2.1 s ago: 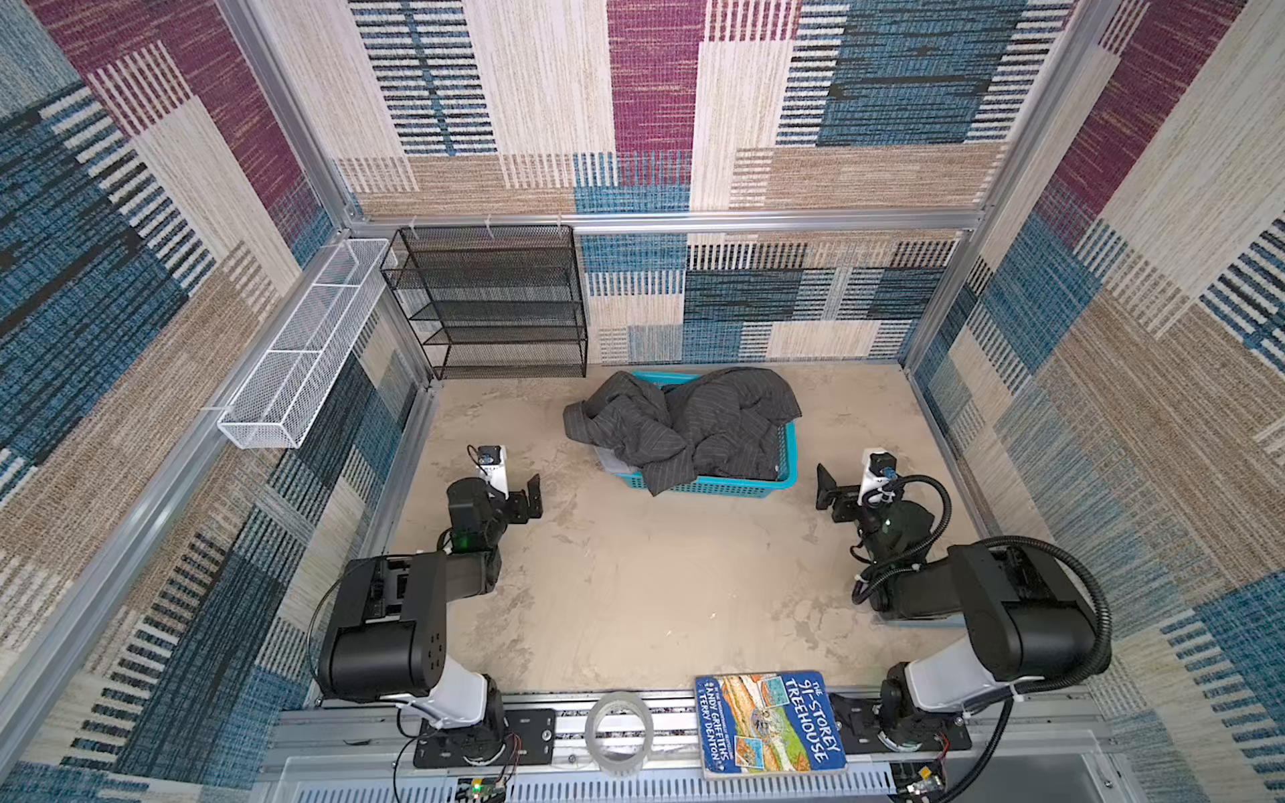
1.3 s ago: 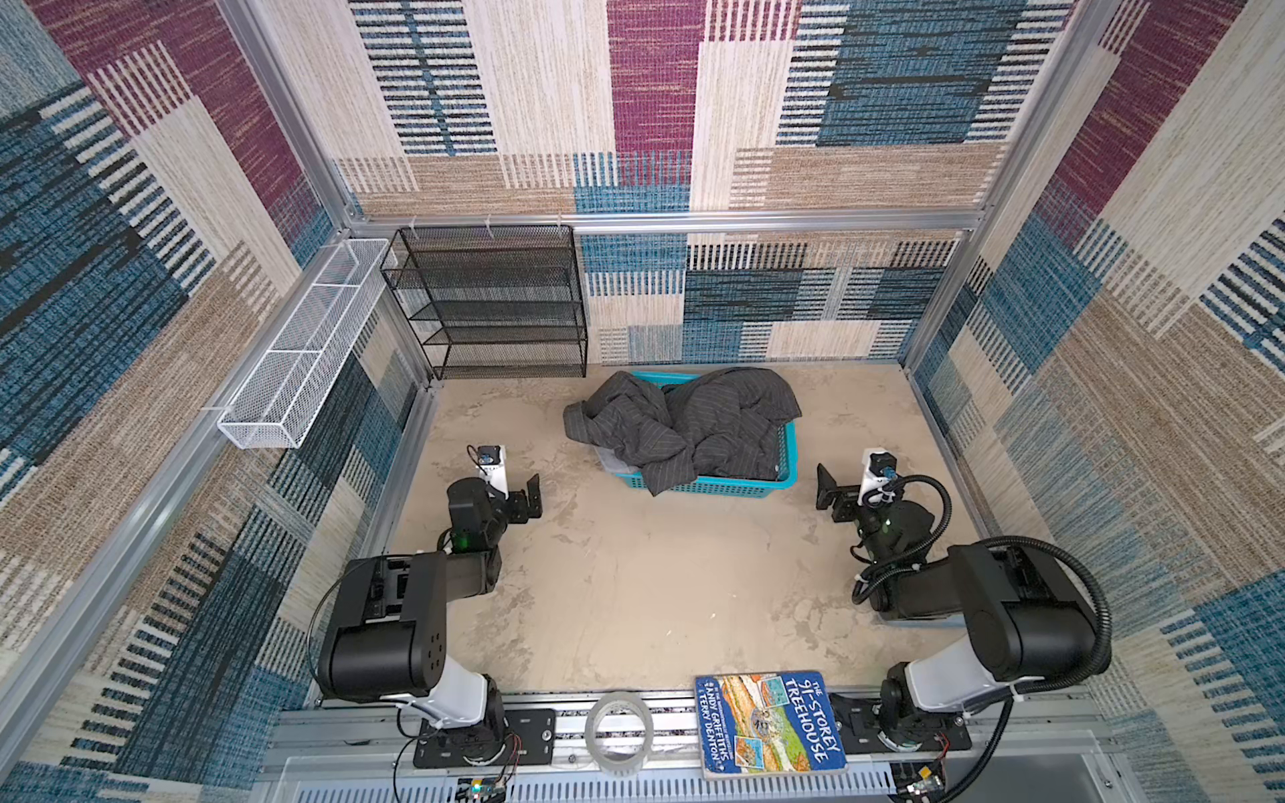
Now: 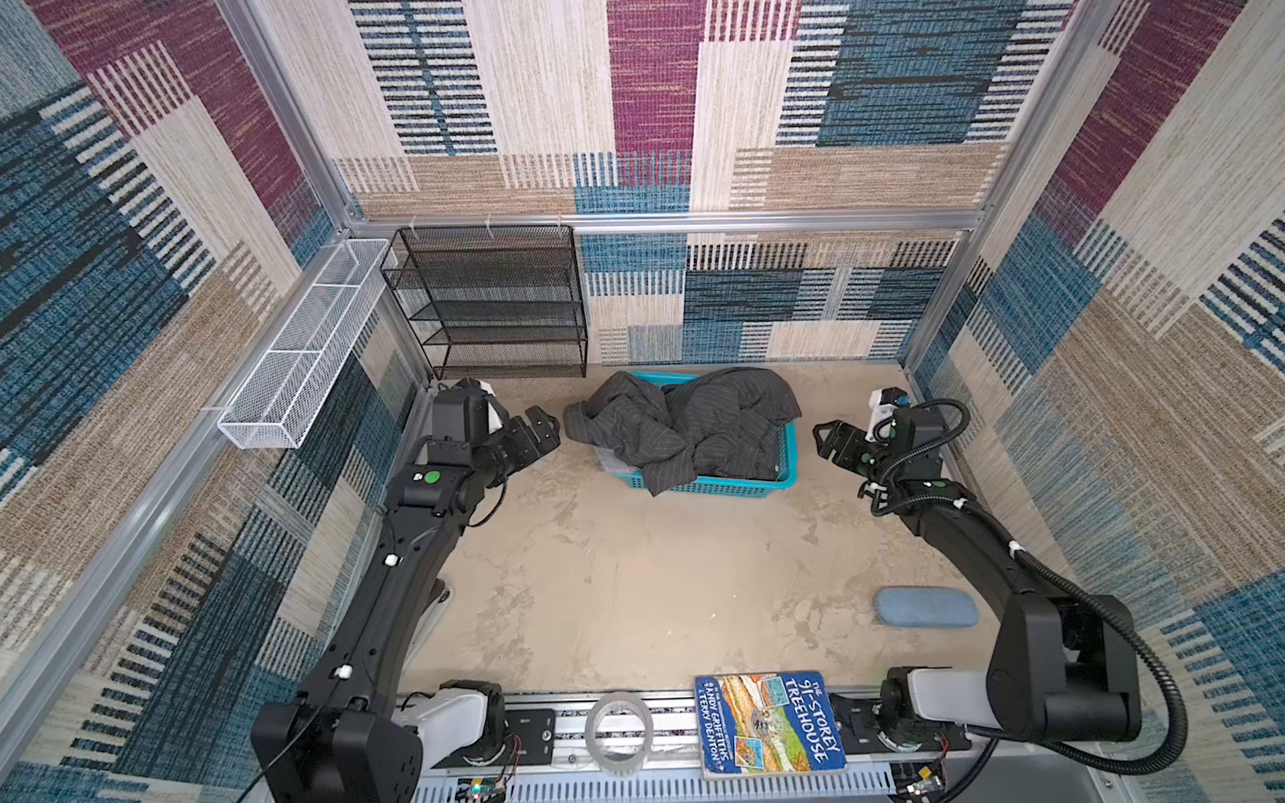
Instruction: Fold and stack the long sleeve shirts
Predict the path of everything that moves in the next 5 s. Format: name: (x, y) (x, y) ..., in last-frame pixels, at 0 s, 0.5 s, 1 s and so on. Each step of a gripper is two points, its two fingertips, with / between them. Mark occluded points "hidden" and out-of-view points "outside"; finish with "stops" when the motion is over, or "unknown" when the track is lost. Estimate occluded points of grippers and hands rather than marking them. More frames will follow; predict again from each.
dark gray pinstriped shirt: (689, 424) (689, 424) (690, 423) (691, 420) (690, 412) (683, 390) (663, 389) (640, 414) (623, 432) (606, 450) (585, 464)
turquoise laundry basket: (705, 436) (705, 436) (705, 436) (705, 436) (706, 435) (721, 432) (800, 436) (902, 449) (894, 437) (882, 422) (881, 419)
red-brown plaid shirt: hidden hidden hidden hidden hidden hidden hidden (911, 449) (898, 440) (881, 430) (879, 428)
light gray shirt: (620, 448) (620, 448) (620, 447) (618, 446) (617, 446) (632, 439) (721, 417) (824, 391) (831, 375) (836, 360) (837, 357)
robot's left gripper: (514, 451)/(556, 422) (562, 454)/(587, 429) (593, 432)/(603, 419) (601, 388)/(602, 386) (605, 336)/(606, 335) (598, 285)/(599, 284) (495, 275)/(496, 274) (494, 330)/(495, 329) (481, 371)/(482, 370) (491, 389)/(491, 388) (474, 417)/(482, 406)
robot's right gripper: (815, 428)/(848, 442) (808, 440)/(835, 450) (806, 439)/(831, 448) (786, 449)/(805, 455) (783, 443)/(799, 448) (788, 440)/(793, 442) (872, 463)/(877, 467) (950, 497)/(953, 504) (951, 503)/(953, 515) (882, 455)/(894, 483) (864, 474)/(881, 497)

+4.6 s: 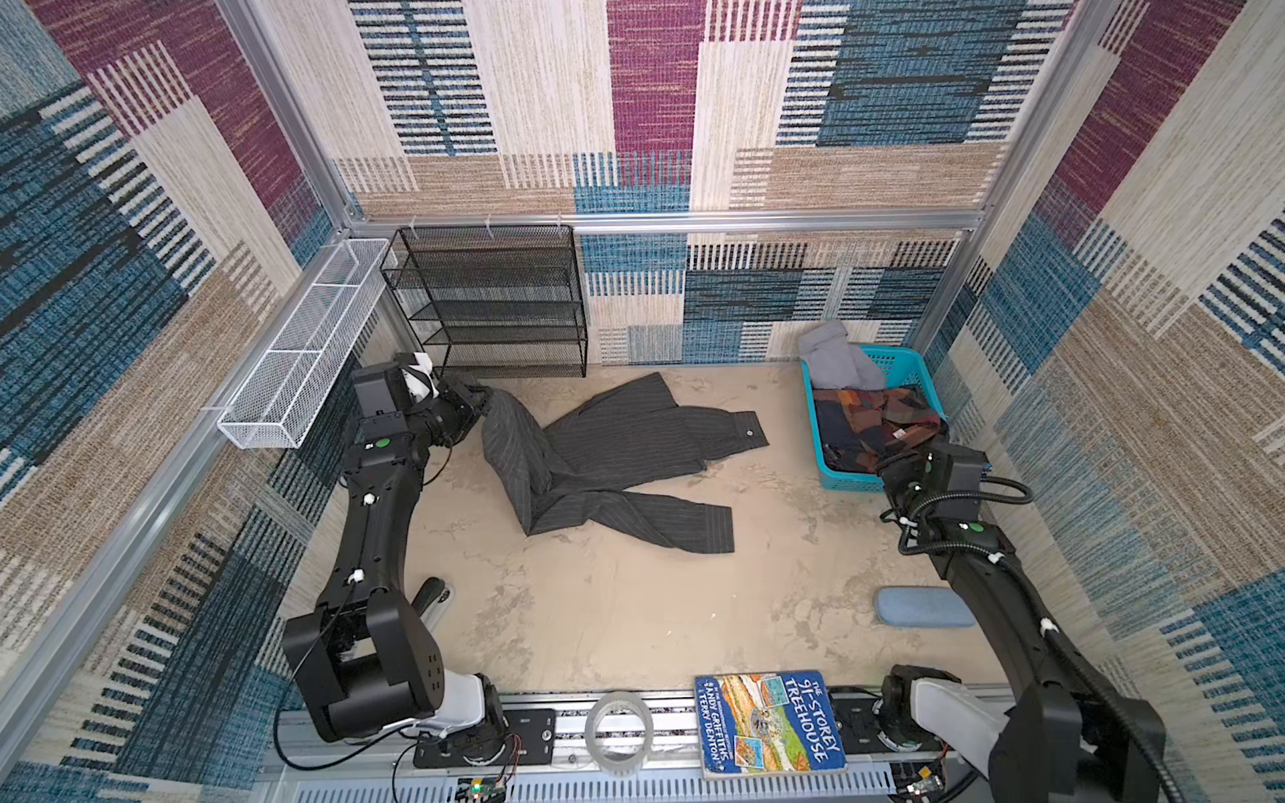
dark gray pinstriped shirt: (602, 454) (580, 466) (562, 476) stops
robot's left gripper: (491, 392)/(491, 391) (458, 431)/(472, 411) (424, 504)/(458, 470) (501, 552)/(527, 524) (535, 558)/(560, 530) (524, 560)/(545, 527) (538, 538)/(539, 536) (536, 530)/(536, 529) (537, 533)/(537, 532) (532, 517)/(532, 516) (528, 511)/(528, 510)
robot's right gripper: (884, 456)/(897, 485) (844, 468)/(864, 487) (735, 457)/(761, 460) (686, 440)/(706, 440) (682, 451)/(701, 450) (685, 451)/(704, 450) (689, 446)/(707, 445) (684, 452)/(699, 453) (685, 450)/(686, 450) (683, 468)/(698, 472) (675, 452)/(688, 459)

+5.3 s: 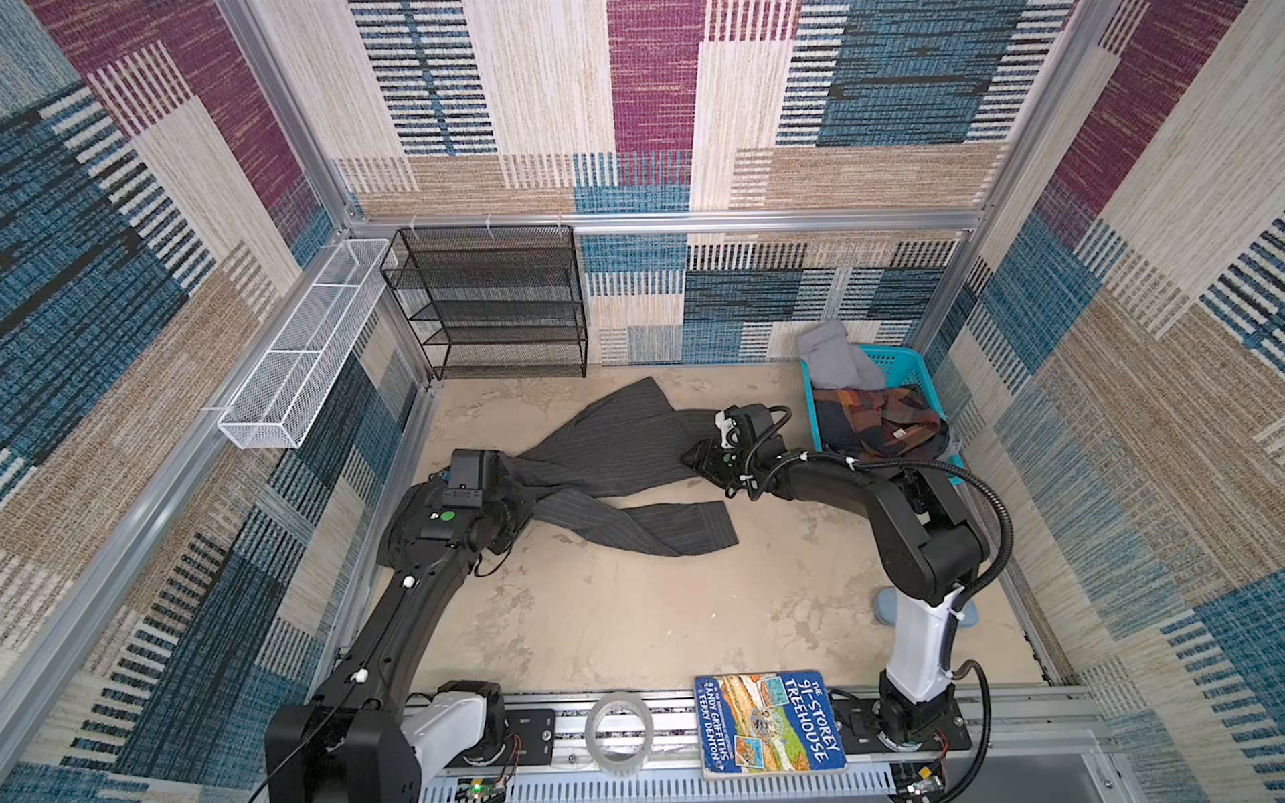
dark gray pinstriped shirt: (568, 478) (568, 478) (565, 478) (582, 476) (611, 472) (636, 473) (645, 490) (643, 486) (640, 480) (634, 466) (630, 453)
robot's left gripper: (528, 509)/(528, 508) (527, 509)/(528, 508) (526, 518)/(527, 517) (527, 522)/(528, 521) (520, 478)/(521, 477) (507, 423)/(508, 422) (530, 479)/(531, 478) (526, 451)/(526, 451) (526, 444)/(526, 444) (523, 450)/(523, 449) (531, 459)/(531, 459)
robot's right gripper: (680, 460)/(695, 469) (677, 460)/(691, 470) (671, 444)/(684, 454) (674, 440)/(676, 442) (705, 388)/(706, 388) (763, 379)/(764, 379) (734, 385)/(754, 392) (663, 535)/(700, 523) (682, 556)/(692, 552) (733, 464)/(734, 464) (730, 400)/(750, 395)

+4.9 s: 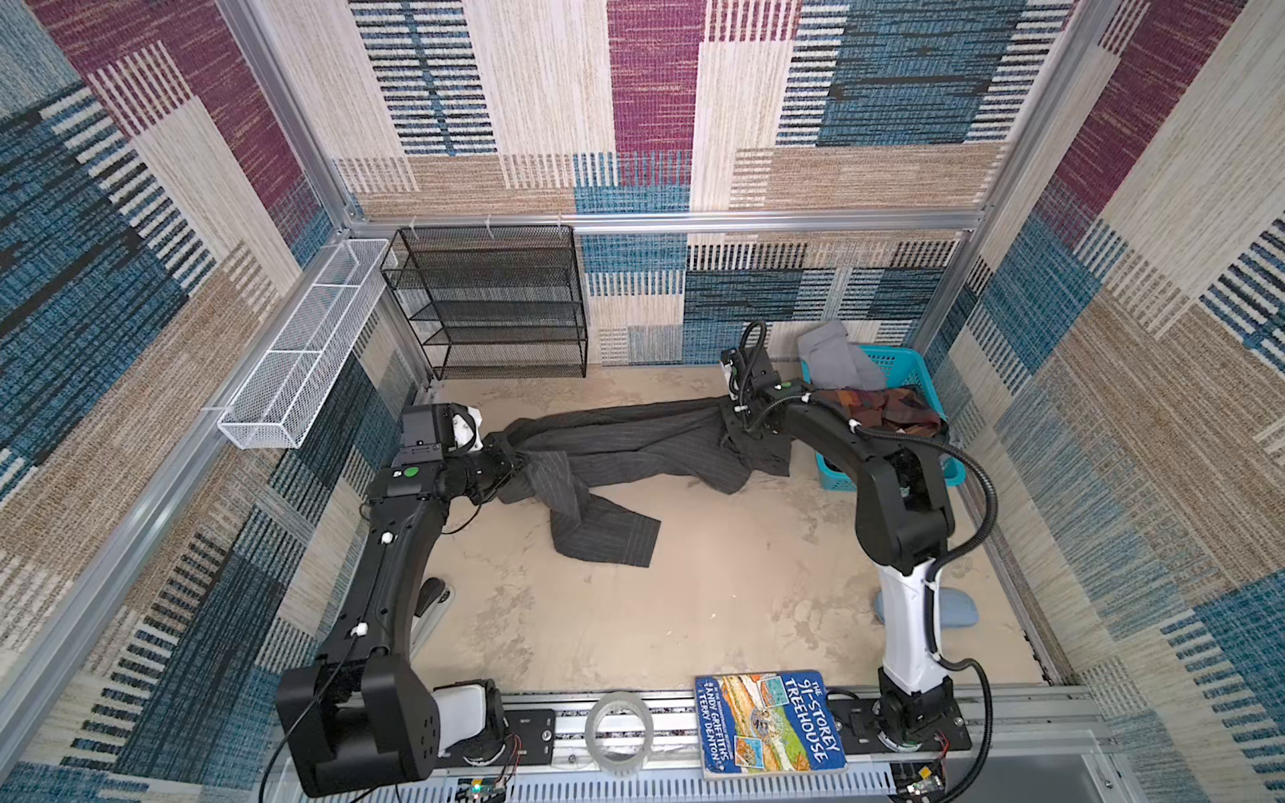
robot's right gripper: (730, 410)/(744, 405) (734, 470)/(765, 470) (731, 485)/(756, 491) (722, 487)/(744, 493) (724, 477)/(731, 478) (736, 450)/(740, 451) (748, 478)/(761, 481) (753, 484)/(777, 490) (748, 523)/(772, 531) (734, 471)/(738, 472) (720, 447)/(733, 452)

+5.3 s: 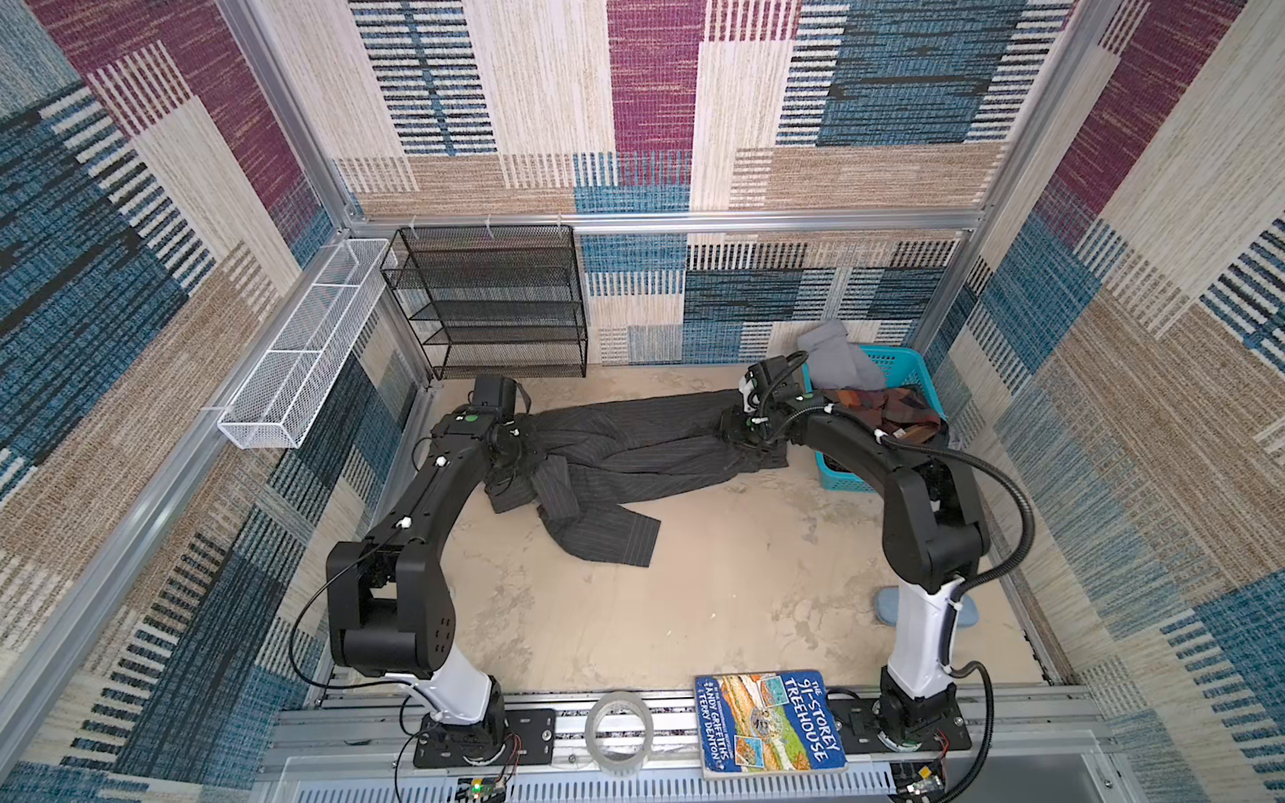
robot's left gripper: (531, 463)/(532, 463) (533, 465)/(534, 464) (534, 462)/(535, 462) (531, 463)/(531, 463) (529, 462)/(530, 461) (523, 464)/(532, 460) (517, 522)/(541, 496) (526, 544)/(530, 512) (527, 518)/(527, 490) (536, 500)/(533, 478) (516, 485)/(521, 460)
robot's right gripper: (715, 432)/(737, 438) (734, 490)/(759, 500) (711, 480)/(730, 496) (702, 459)/(720, 474) (715, 455)/(733, 469) (718, 452)/(720, 454) (717, 440)/(717, 440) (710, 429)/(710, 430) stops

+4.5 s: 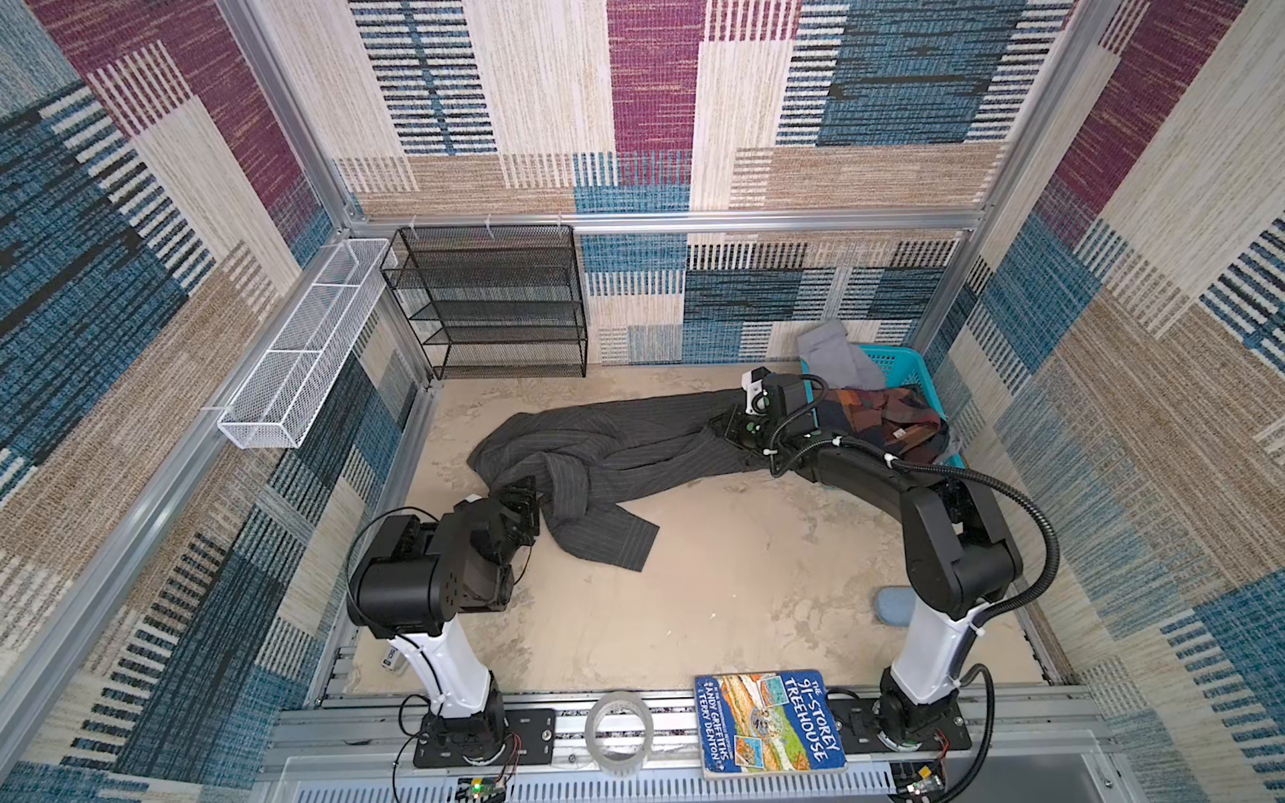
dark gray pinstriped shirt: (618, 456) (618, 456) (618, 456) (618, 456) (618, 459) (618, 464) (618, 455) (614, 394) (620, 391) (627, 464) (618, 497)
robot's left gripper: (536, 500)/(533, 478) (516, 485)/(521, 460) (522, 510)/(529, 482) (521, 492)/(527, 474) (486, 456)/(486, 455) (477, 458)/(478, 458) (467, 440)/(467, 440) (458, 347)/(458, 346) (460, 351)/(460, 351) (475, 475)/(476, 475) (488, 471)/(488, 471)
robot's right gripper: (709, 422)/(709, 422) (711, 429)/(711, 429) (711, 428)/(711, 429) (711, 429)/(711, 429) (721, 422)/(721, 422) (741, 450)/(742, 450) (759, 454)/(759, 454) (736, 322)/(736, 322) (760, 353)/(760, 353) (773, 489)/(773, 489) (755, 469)/(755, 469)

